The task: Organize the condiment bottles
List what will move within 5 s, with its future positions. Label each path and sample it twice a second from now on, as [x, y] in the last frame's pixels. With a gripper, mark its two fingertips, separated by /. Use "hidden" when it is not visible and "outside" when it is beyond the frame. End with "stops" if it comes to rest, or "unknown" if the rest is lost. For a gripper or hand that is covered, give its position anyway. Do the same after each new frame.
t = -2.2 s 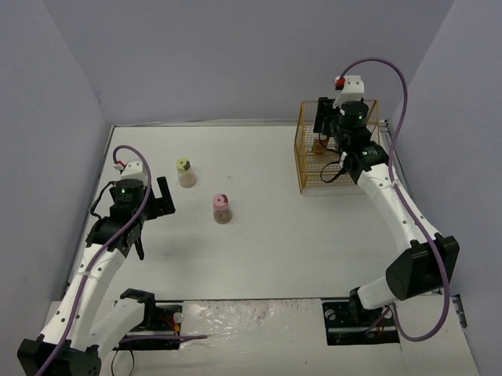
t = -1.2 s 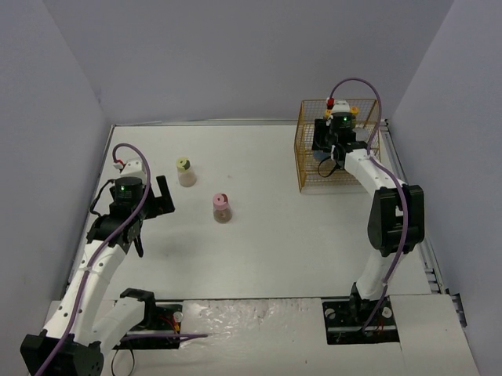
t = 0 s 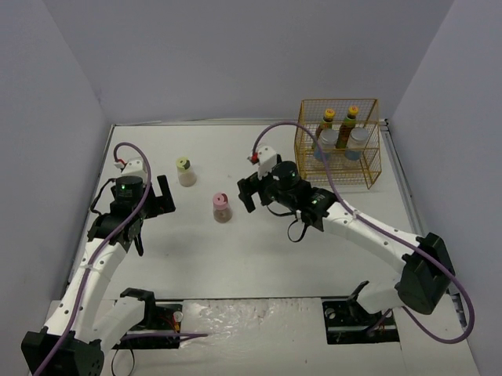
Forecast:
pink-capped spice shaker: [222, 208] [222, 208] [222, 208] [224, 207] [269, 179] hidden hidden [354, 164] [351, 167] stops
robot's left gripper: [144, 204]/[172, 199] [143, 204]/[172, 199] [143, 204]/[172, 199] [144, 204]/[172, 199] [144, 205]/[172, 199] [144, 205]/[172, 199] [144, 205]/[172, 200] [144, 205]/[172, 200] [144, 205]/[172, 200] [144, 205]/[172, 200] [156, 197]/[182, 191]
robot's right gripper: [240, 195]/[262, 179] [219, 215]/[232, 195] [214, 212]/[222, 194] [218, 208]/[222, 198] [260, 182]/[269, 174] [349, 153]/[362, 153] [352, 155]/[364, 156] [353, 152]/[365, 153] [347, 161]/[358, 162] [345, 164]/[361, 166] [349, 148]/[377, 153]

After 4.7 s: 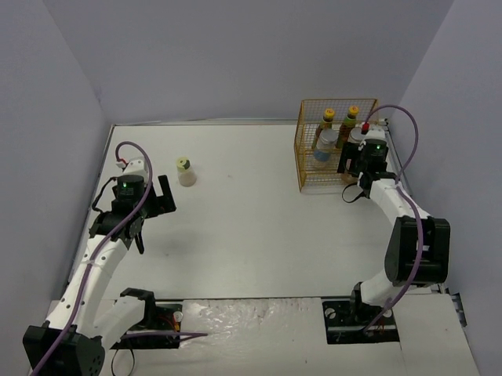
yellow-capped spice shaker: [186, 172] [186, 172] [186, 172] [212, 186] [256, 208] [266, 215] [267, 217] [267, 217] [267, 217] hidden hidden
robot's left gripper: [145, 205]/[173, 200] [165, 178]/[190, 172] [174, 165]/[197, 160] [188, 170]/[199, 168] [250, 197]/[261, 199] [258, 211]/[283, 218] [237, 171]/[265, 172] [155, 186]/[183, 179] [144, 205]/[172, 199] stops
robot's right gripper: [343, 163]/[365, 166] [347, 145]/[375, 151] [334, 156]/[359, 161] [330, 160]/[354, 164] [317, 167]/[342, 167] [316, 176]/[342, 175] [305, 179]/[331, 177] [260, 206]/[286, 199] [254, 212]/[277, 207] [261, 210]/[272, 209] [302, 176]/[314, 176]

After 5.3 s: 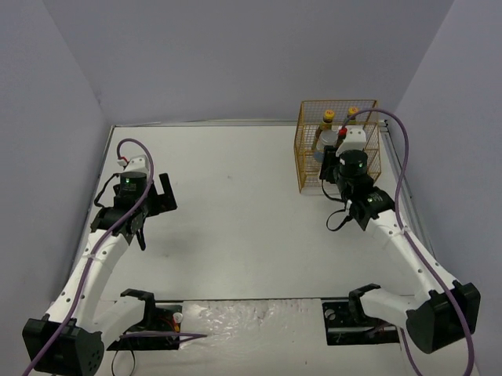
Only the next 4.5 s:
yellow-capped spice shaker: [331, 171] [329, 163] [328, 159] [326, 163] [325, 170] stops
robot's left gripper: [146, 204]/[174, 198] [146, 204]/[174, 198] [146, 204]/[174, 198] [145, 203]/[173, 198] [146, 204]/[174, 199] [146, 204]/[174, 199] [144, 202]/[173, 198] [135, 211]/[165, 207] [134, 216]/[164, 211] [135, 215]/[164, 211]
robot's right gripper: [325, 162]/[337, 162] [328, 154]/[339, 153] [327, 146]/[339, 146] [324, 154]/[335, 153] [321, 161]/[331, 161] [322, 157]/[348, 157] [355, 170]/[387, 175] [362, 198]/[395, 202] [366, 201]/[399, 207] [365, 201]/[398, 207]

